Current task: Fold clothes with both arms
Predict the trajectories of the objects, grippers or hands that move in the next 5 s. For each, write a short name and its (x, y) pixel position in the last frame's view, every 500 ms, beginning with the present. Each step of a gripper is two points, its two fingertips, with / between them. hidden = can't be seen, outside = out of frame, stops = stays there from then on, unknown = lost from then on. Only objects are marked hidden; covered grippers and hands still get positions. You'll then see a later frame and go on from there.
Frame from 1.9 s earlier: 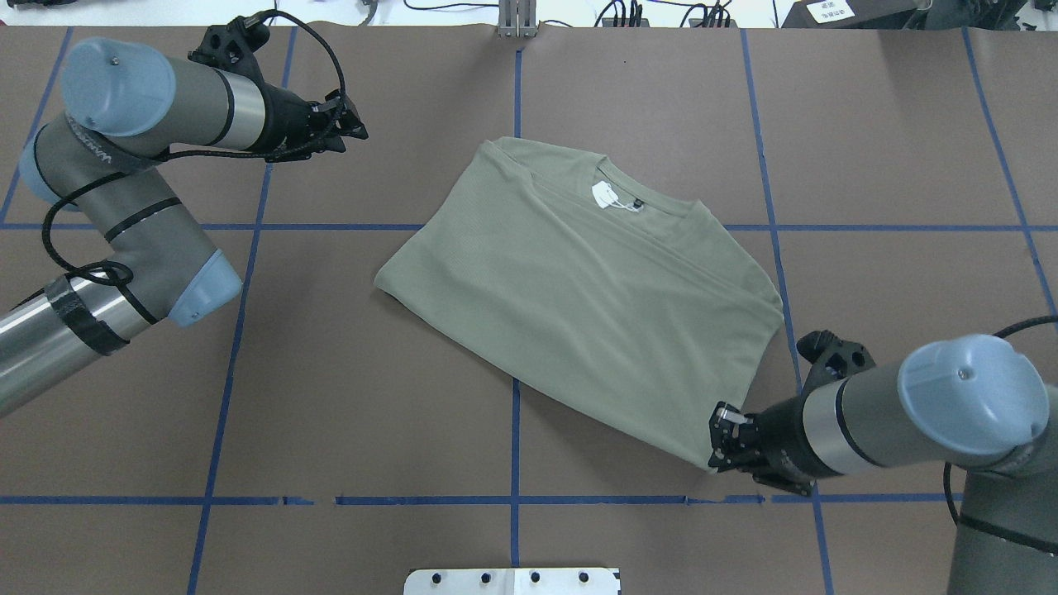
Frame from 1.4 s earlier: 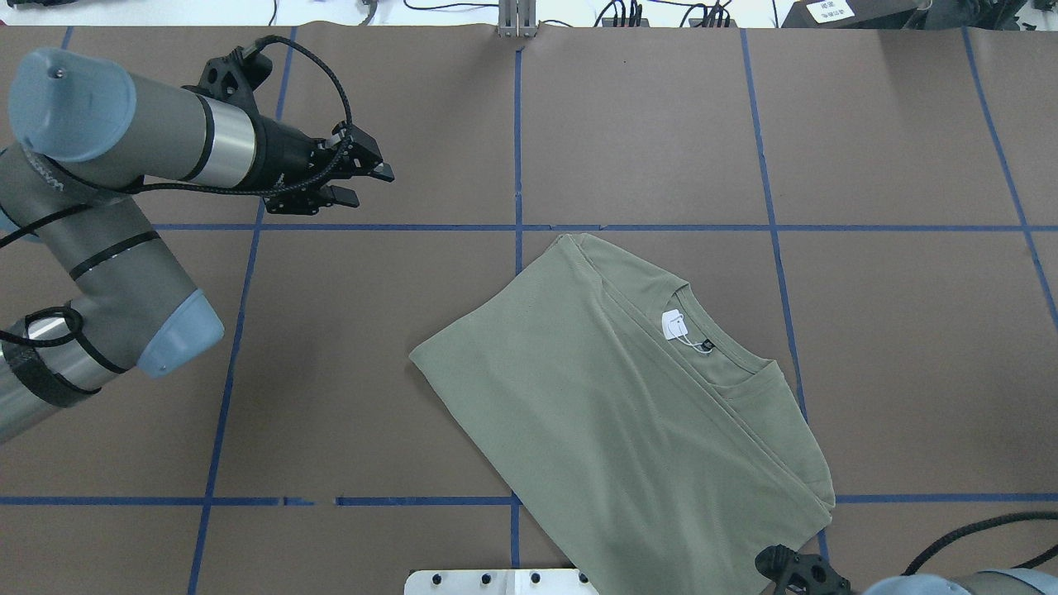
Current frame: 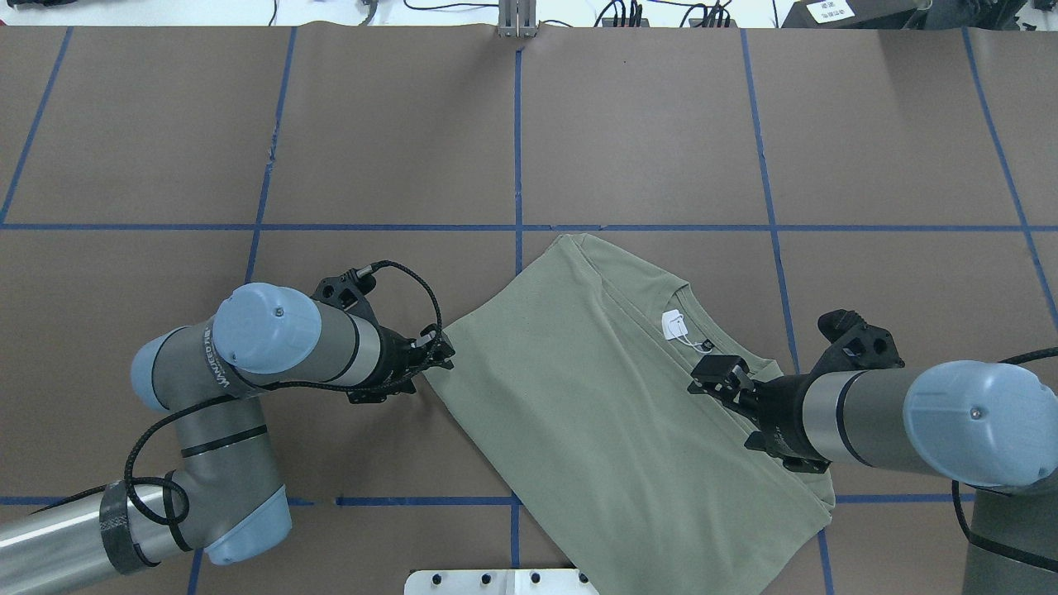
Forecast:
olive green T-shirt: (628, 423) (625, 421) (594, 389) (544, 321) (521, 279) stops
robot's left gripper: (415, 384)/(449, 363) (427, 364)/(432, 361) (410, 292)/(413, 290) (425, 158)/(427, 157) (423, 110)/(426, 108) (397, 122)/(422, 108) (393, 135)/(418, 120) (388, 144)/(413, 130) stops
robot's right gripper: (694, 387)/(746, 438) (692, 383)/(745, 433) (688, 381)/(739, 432) (660, 374)/(710, 424) (646, 368)/(696, 417) (622, 384)/(671, 429) (593, 407)/(638, 452) (581, 403)/(625, 449) (587, 397)/(630, 442) (589, 403)/(621, 437) (600, 419)/(604, 423)

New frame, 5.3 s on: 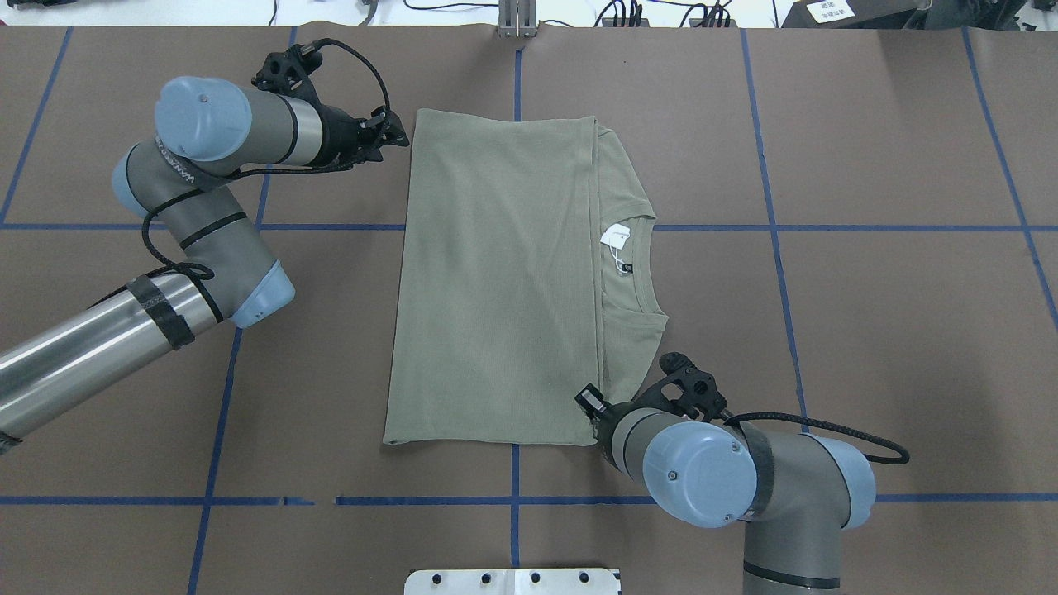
olive green T-shirt: (521, 279) (521, 279) (521, 279) (521, 279) (521, 279) (521, 279) (524, 287) (528, 317) (531, 309) (529, 282) (526, 276)
robot's left gripper: (381, 157)/(405, 143) (372, 255)/(395, 237) (389, 392)/(414, 372) (376, 428)/(402, 410) (381, 442)/(403, 427) (396, 437)/(397, 436) (396, 441)/(397, 440) (400, 485)/(401, 484) (426, 397)/(427, 396) (406, 281)/(407, 279) (394, 228)/(395, 227)
robot's right gripper: (599, 418)/(600, 420) (600, 416)/(602, 418) (605, 415)/(606, 417) (606, 415)/(608, 417) (606, 415)/(608, 417) (606, 415)/(608, 417) (607, 419)/(609, 421) (626, 439)/(627, 441) (619, 352)/(620, 354) (612, 259)/(614, 261) (598, 221)/(599, 223)

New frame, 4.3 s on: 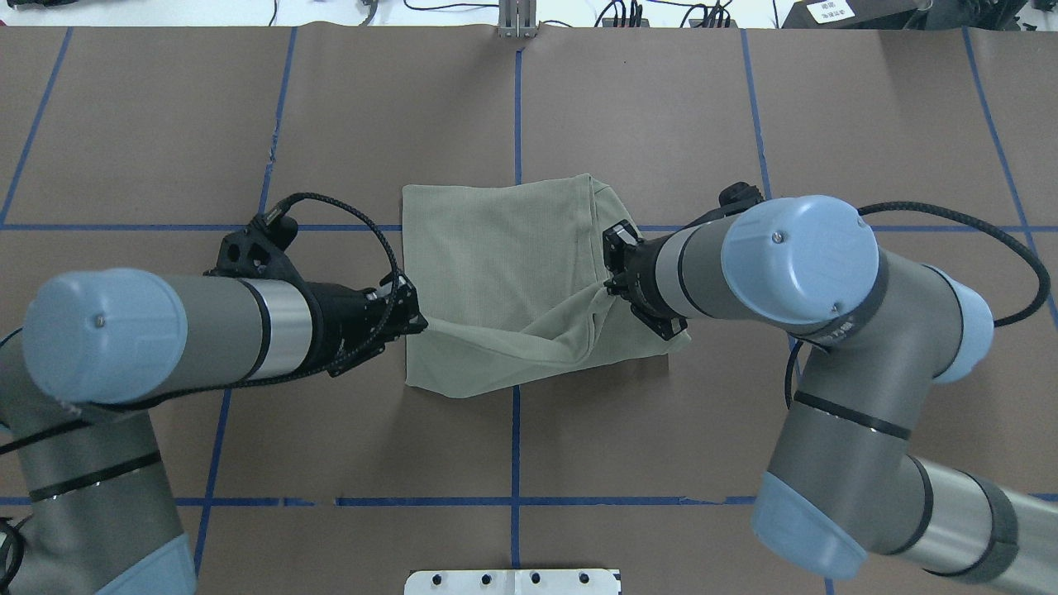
olive green T-shirt: (531, 284) (528, 278) (525, 272) (524, 265) (523, 258) stops
robot's left gripper: (421, 325)/(422, 324) (394, 245)/(395, 244) (394, 216)/(395, 215) (401, 191)/(402, 190) (381, 168)/(389, 163) (345, 163)/(389, 137) (242, 140)/(295, 132) (28, 113)/(83, 126) outside outside outside
robot's right gripper: (612, 288)/(613, 290) (602, 235)/(603, 237) (595, 207)/(596, 209) (591, 189)/(592, 191) (594, 158)/(600, 166) (644, 111)/(681, 141) (760, 99)/(814, 125) (972, 81)/(1035, 91) outside outside outside

